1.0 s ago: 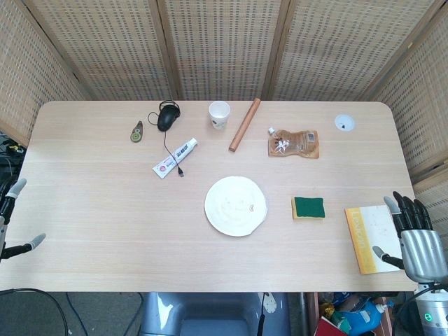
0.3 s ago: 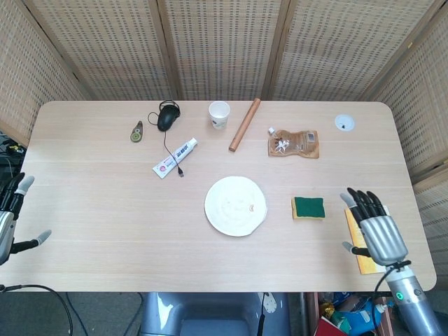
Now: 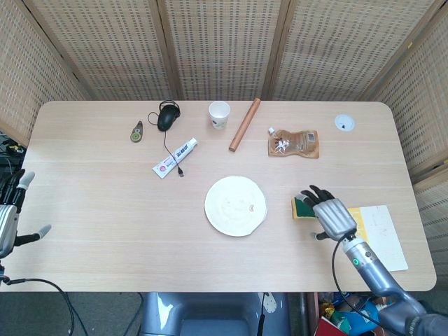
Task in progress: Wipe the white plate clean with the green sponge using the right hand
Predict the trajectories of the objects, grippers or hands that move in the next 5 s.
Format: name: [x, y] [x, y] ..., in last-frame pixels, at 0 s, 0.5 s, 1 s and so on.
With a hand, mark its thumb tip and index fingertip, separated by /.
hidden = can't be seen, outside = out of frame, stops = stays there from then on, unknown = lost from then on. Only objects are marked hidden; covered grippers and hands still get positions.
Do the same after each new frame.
green and yellow sponge: [308, 208] [308, 208] [308, 208] [309, 208] [289, 207] [269, 206] [267, 204] [266, 206] [264, 209] [261, 210] [258, 207]
right robot hand: [313, 234]/[297, 196] [307, 222]/[293, 189] [307, 220]/[295, 192] [307, 220]/[295, 195] [287, 219]/[275, 194] [267, 218]/[254, 194] [262, 215]/[248, 194] [261, 216]/[250, 192] [259, 218]/[248, 195] [256, 219]/[244, 196] [253, 217]/[239, 194]

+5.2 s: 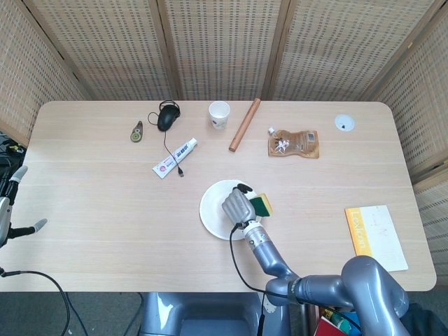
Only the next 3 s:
green and yellow sponge: [257, 207] [256, 209] [255, 209] [255, 201] [281, 191] [298, 192] [298, 192]
left robot hand: [46, 220]/[27, 167] [45, 219]/[25, 165] [44, 218]/[23, 164] [45, 219]/[25, 165] [50, 223]/[32, 170] [54, 228]/[37, 175] [53, 232]/[37, 180]
right robot hand: [252, 216]/[238, 194] [252, 218]/[237, 196] [251, 219]/[236, 197] [249, 213]/[235, 188] [275, 203]/[260, 178] [293, 209]/[277, 175] [298, 212]/[284, 171]

